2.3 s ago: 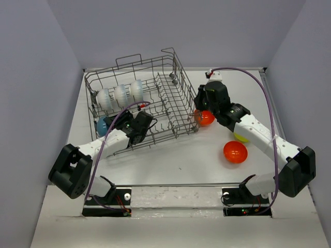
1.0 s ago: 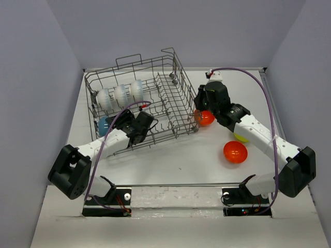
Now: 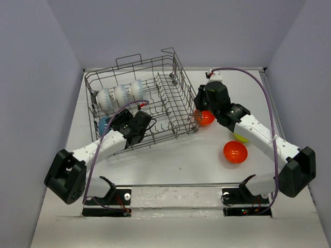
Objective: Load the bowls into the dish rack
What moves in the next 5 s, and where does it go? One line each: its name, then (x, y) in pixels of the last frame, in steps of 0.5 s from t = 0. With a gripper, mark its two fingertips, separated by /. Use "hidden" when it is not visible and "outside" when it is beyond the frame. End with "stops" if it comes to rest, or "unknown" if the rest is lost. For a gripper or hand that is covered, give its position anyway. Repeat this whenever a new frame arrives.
robot's left gripper: (107, 120)/(113, 125) (105, 119)/(112, 125) (104, 117)/(111, 124) (101, 117)/(109, 123) (100, 118)/(108, 124) (99, 118)/(108, 124) (99, 118)/(107, 124) (101, 118)/(110, 125) (107, 116)/(116, 123) (113, 104)/(125, 110) (115, 100)/(128, 104)

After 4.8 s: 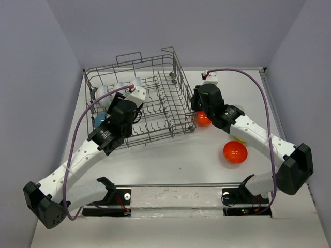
robot's left gripper: (115, 102)/(128, 107) (116, 102)/(130, 104) (112, 104)/(129, 104) (115, 109)/(131, 109) (114, 110)/(131, 110) (113, 111)/(130, 110) (112, 111)/(129, 109) stops
robot's right gripper: (190, 100)/(190, 100) (189, 104)/(189, 104) (189, 107)/(189, 107) (189, 108)/(189, 108) (189, 111)/(191, 111) (189, 114)/(197, 115) (192, 114)/(201, 115) (193, 113)/(205, 113) (204, 105)/(217, 107) (222, 104)/(236, 108) (223, 114)/(236, 119)

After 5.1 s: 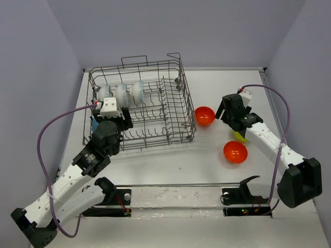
robot's right gripper: (221, 113)/(234, 119) (228, 118)/(240, 125) (232, 118)/(243, 126) (231, 119)/(242, 128) (241, 120)/(251, 130) (248, 128)/(255, 137) (247, 132)/(251, 138) (248, 131)/(252, 137) (252, 130)/(257, 137) (249, 133)/(254, 141) (245, 138)/(250, 146)

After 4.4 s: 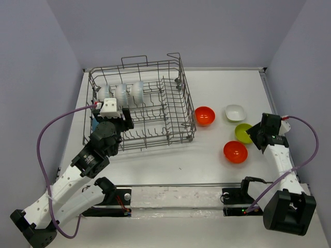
lime green bowl: (245, 133) (245, 134) (245, 134) (244, 129) (243, 119) (238, 105) (232, 88) (225, 78) (210, 80) (187, 89) (165, 96)
robot's left gripper: (111, 111)/(129, 110) (111, 111)/(129, 110) (111, 111)/(129, 110) (111, 111)/(129, 110) (111, 111)/(129, 110) (111, 111)/(129, 110) (116, 105)/(133, 105) (120, 75)/(139, 73) (120, 75)/(139, 74) (125, 75)/(144, 75) (130, 73)/(148, 73)
robot's right gripper: (250, 132)/(255, 140) (246, 136)/(251, 144) (245, 141)/(248, 147) (246, 143)/(246, 143) (251, 130)/(251, 130) (242, 112)/(242, 112) (234, 95)/(234, 95) (225, 79)/(225, 79) (223, 84)/(223, 84) (190, 90)/(190, 90) (176, 95)/(176, 95)

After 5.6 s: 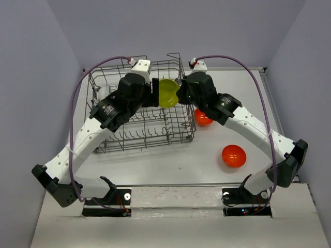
lime green bowl: (167, 93) (166, 93) (165, 94) (163, 95) (161, 95) (157, 96) (137, 94) hidden hidden hidden hidden
robot's left gripper: (143, 93)/(159, 95) (146, 96)/(159, 98) (148, 94)/(156, 95) (151, 94)/(152, 94) (150, 93)/(150, 93) (146, 92)/(146, 92) (124, 93)/(124, 93) (110, 89)/(110, 89) (111, 99)/(111, 99) (107, 102)/(107, 102) (109, 104)/(109, 104)
robot's right gripper: (177, 92)/(177, 92) (176, 92)/(176, 92) (175, 93)/(175, 93) (174, 94)/(174, 94) (172, 94)/(173, 94) (171, 88)/(178, 88) (187, 90)/(194, 91) (192, 104)/(193, 104) (191, 108)/(191, 108) (189, 110)/(189, 110) (188, 111)/(190, 111)

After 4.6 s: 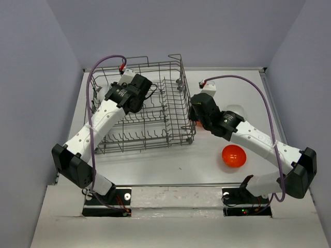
robot's right gripper: (189, 111)/(189, 111) (188, 113)/(192, 113) (186, 95)/(194, 95) (186, 104)/(194, 103) (195, 113)/(203, 113) (192, 117)/(200, 116) (188, 118)/(195, 117) (189, 118)/(192, 118) (190, 120)/(190, 120) (189, 120)/(189, 120) (186, 117)/(186, 117)

